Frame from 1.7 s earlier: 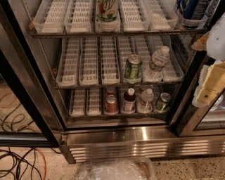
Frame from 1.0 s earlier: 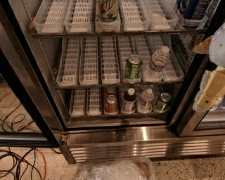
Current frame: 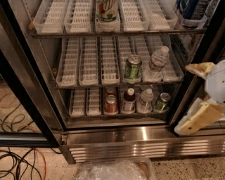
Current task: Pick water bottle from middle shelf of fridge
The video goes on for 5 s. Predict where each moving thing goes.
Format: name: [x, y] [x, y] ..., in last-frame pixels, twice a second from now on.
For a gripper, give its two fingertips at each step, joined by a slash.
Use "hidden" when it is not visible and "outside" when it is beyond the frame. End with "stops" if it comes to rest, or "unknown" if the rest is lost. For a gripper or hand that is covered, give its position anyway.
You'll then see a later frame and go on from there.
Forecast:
robot gripper with yellow fingers: [176, 131]/[186, 67] [165, 130]/[180, 69] [156, 127]/[179, 70] [149, 122]/[181, 71] [141, 117]/[182, 73] [138, 113]/[184, 77] [134, 108]/[184, 79] [132, 106]/[182, 80] [131, 101]/[183, 79] [132, 97]/[185, 78] [133, 97]/[187, 78]

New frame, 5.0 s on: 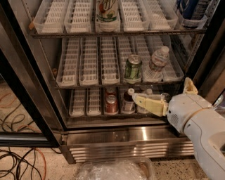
robot gripper with yellow fingers: [133, 97]/[187, 78] [133, 98]/[185, 82] [132, 100]/[182, 86] [130, 99]/[179, 87] [130, 96]/[178, 85] [129, 95]/[177, 86] [128, 92]/[176, 86] [129, 91]/[176, 86] [129, 91]/[178, 84] [128, 89]/[178, 82] [128, 84]/[177, 78]

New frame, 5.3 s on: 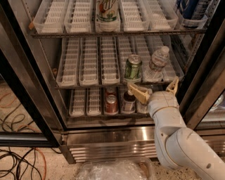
robot gripper with yellow fingers: [128, 84]/[177, 78] [133, 82]/[171, 77] [136, 82]/[168, 77] [136, 76]/[168, 73] [137, 71]/[167, 68] [137, 67]/[167, 65] [140, 62]/[169, 61] [141, 62]/[169, 61] [142, 61]/[171, 60] [143, 59]/[171, 60] [143, 59]/[170, 59]

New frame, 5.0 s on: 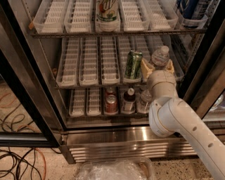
clear water bottle: [157, 64] [156, 63] [156, 63] [156, 64] [156, 64] [157, 61] [158, 57] [161, 58] [163, 63] [164, 68] [167, 76]
robot gripper with yellow fingers: [143, 59]/[170, 59] [144, 59]/[168, 59] [146, 58]/[167, 59] [146, 59]/[166, 60] [146, 59]/[166, 60] [147, 56]/[167, 57] [148, 51]/[169, 53] [150, 53]/[173, 55] [151, 58]/[175, 60] [153, 64]/[177, 65] [155, 73]/[179, 72]

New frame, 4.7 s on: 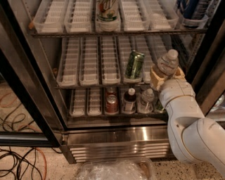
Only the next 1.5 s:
clear water bottle: [165, 70] [168, 79] [170, 88] [172, 94]
robot gripper with yellow fingers: [153, 66]/[177, 67] [156, 76]/[180, 75] [158, 86]/[183, 83] [160, 92]/[185, 88]

